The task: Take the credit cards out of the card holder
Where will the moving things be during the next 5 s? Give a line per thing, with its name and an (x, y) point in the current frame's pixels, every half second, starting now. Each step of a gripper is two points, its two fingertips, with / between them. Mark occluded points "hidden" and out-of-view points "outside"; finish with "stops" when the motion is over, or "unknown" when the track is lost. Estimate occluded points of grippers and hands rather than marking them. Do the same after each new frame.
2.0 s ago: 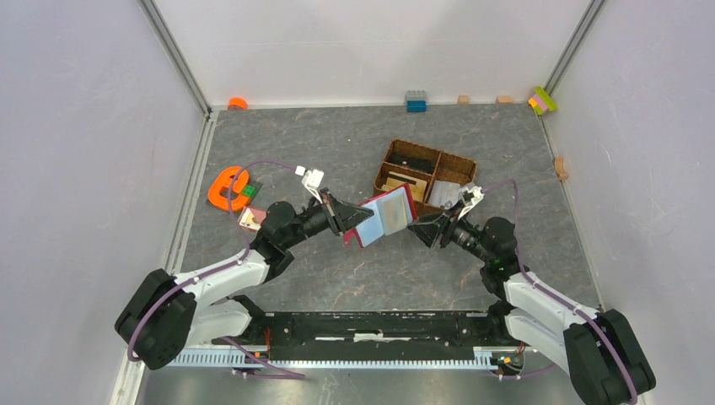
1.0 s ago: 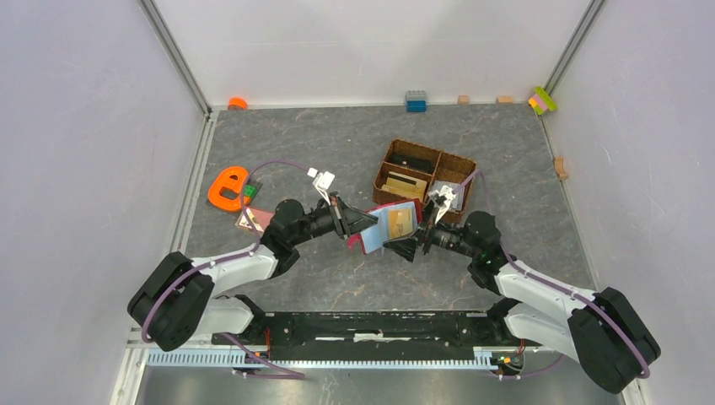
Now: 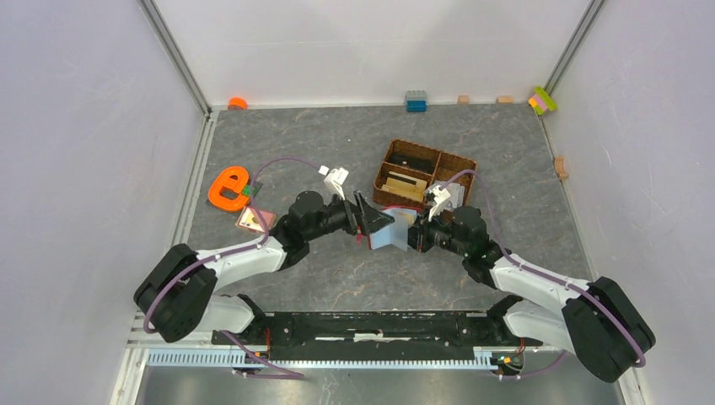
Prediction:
orange credit card: (408, 225) (407, 224) (406, 224) (405, 224) (404, 224) (402, 224) (401, 224) (402, 225) (401, 225) (398, 223) (395, 217)
robot's left gripper: (377, 215)/(393, 218) (387, 224)/(407, 229) (384, 225)/(395, 227) (352, 213)/(372, 210) (359, 211)/(374, 211) (359, 205)/(374, 213) (360, 207)/(378, 212) (364, 203)/(377, 210) (377, 209)/(382, 217) (380, 215)/(380, 215) (375, 210)/(375, 210)

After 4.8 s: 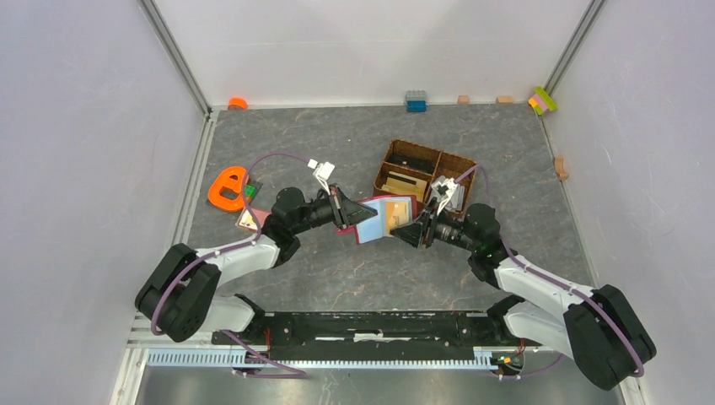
robot's left gripper: (376, 210)/(376, 210) (373, 210)/(373, 210) (373, 210)/(373, 210) (372, 210)/(372, 210) (329, 200)/(347, 197) (351, 209)/(364, 213) (376, 215)/(385, 219) (379, 219)/(384, 220) (385, 216)/(387, 217) stops

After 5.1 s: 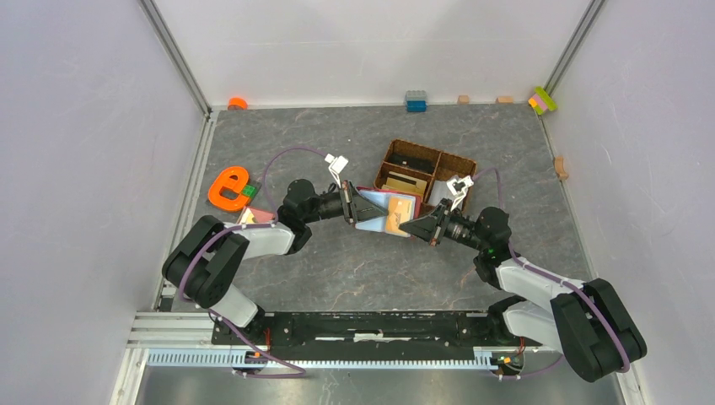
red card holder: (388, 211) (390, 211) (397, 210) (400, 213) (401, 218) stops
orange credit card: (398, 216) (399, 218) (403, 223) stops
robot's left gripper: (389, 213)/(389, 213) (390, 213)/(390, 213) (396, 216)/(396, 216) (396, 218)/(398, 219) (395, 220)/(399, 223) (395, 229)/(395, 229) (395, 233)/(395, 233) (393, 227)/(393, 227) (390, 224)/(391, 224) (396, 225)/(397, 226) (396, 229)/(397, 229)
robot's right gripper: (400, 225)/(400, 225) (399, 227)/(399, 226) (397, 233)/(397, 232) (398, 237)/(399, 236) (399, 239)/(399, 238) (398, 241)/(399, 240) (398, 237)/(400, 233) (403, 228)/(404, 227) (407, 225)/(407, 225) (405, 227)/(405, 227) (403, 229)/(403, 228)

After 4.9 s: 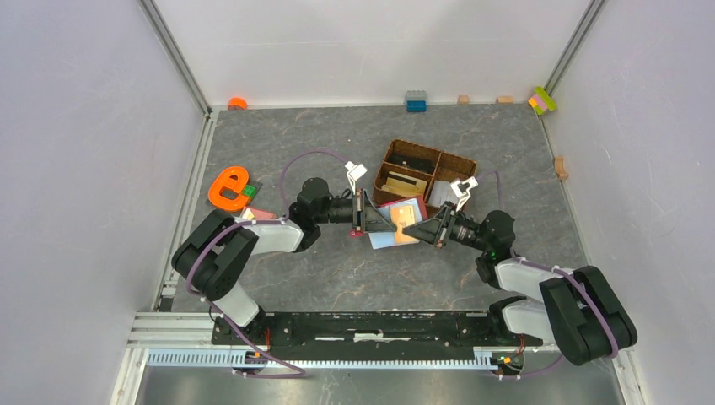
robot's right gripper: (403, 229)/(404, 228) (405, 228)/(406, 226) (412, 226)/(412, 225) stops

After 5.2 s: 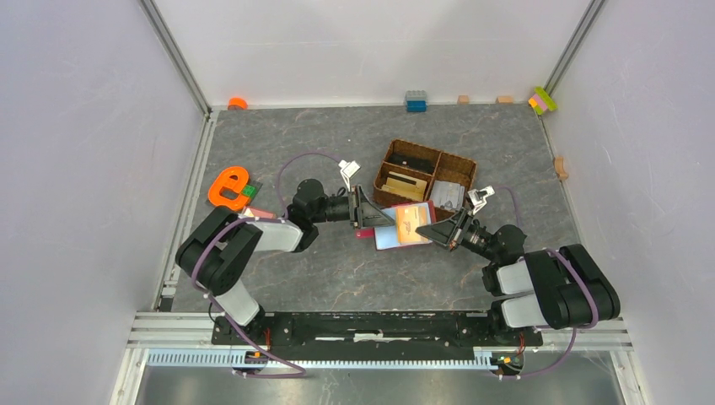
red card holder: (404, 225) (402, 227) (402, 226) (401, 226) (401, 225) (408, 222) (416, 217) (426, 208) (434, 207) (449, 196) (462, 190)
orange credit card: (410, 225) (408, 226) (407, 225) (406, 225) (406, 224) (405, 222) (403, 219) (394, 212) (386, 200) (391, 183) (391, 173)
robot's left gripper: (393, 222)/(394, 222) (401, 229)/(401, 229) (395, 222)/(395, 222) (394, 223)/(394, 223) (399, 227)/(399, 227) (399, 227)/(399, 227) (397, 223)/(397, 223) (388, 216)/(388, 216) (380, 206)/(380, 206) (387, 188)/(387, 188) (391, 177)/(391, 177)
robot's right gripper: (417, 228)/(417, 228) (415, 230)/(415, 230) (418, 228)/(418, 228) (422, 227)/(422, 227) (417, 229)/(417, 230) (420, 227)/(420, 227) (431, 220)/(431, 220) (438, 214)/(438, 214) (442, 213)/(442, 213) (458, 206)/(458, 206) (470, 202)/(470, 202)

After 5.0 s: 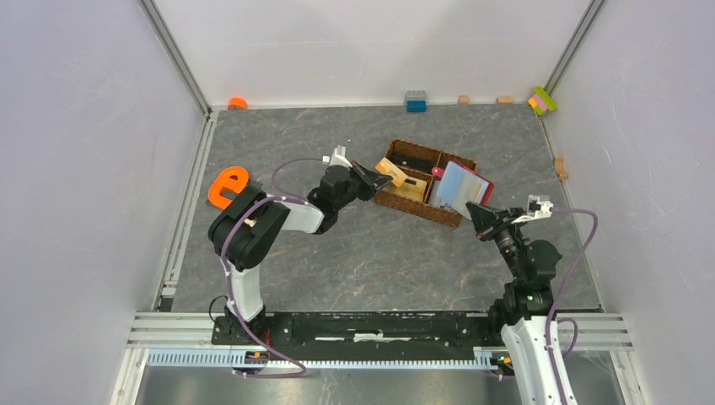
red card holder: (463, 189) (475, 184) (454, 187) (425, 205) (408, 216) (396, 222) (395, 220) (394, 223) (393, 224) (390, 223) (387, 222)
orange credit card: (391, 172) (410, 189) (403, 187) hidden hidden (404, 186) stops
robot's left gripper: (391, 177)/(391, 177) (401, 185)/(405, 179) (375, 173)/(387, 163) (344, 202)/(367, 202) (352, 212)/(371, 216) (358, 212)/(376, 217) (369, 211)/(382, 221) (379, 217)/(384, 225) (380, 221)/(380, 221) (374, 216)/(374, 216) (374, 216)/(374, 216)
robot's right gripper: (471, 201)/(471, 201) (480, 199)/(480, 199) (463, 199)/(463, 199) (431, 217)/(431, 217) (414, 227)/(414, 227) (412, 229)/(412, 229) (412, 228)/(412, 228) (411, 229)/(411, 229) (408, 232)/(409, 229) (410, 231)/(413, 224) (406, 229)/(407, 227)

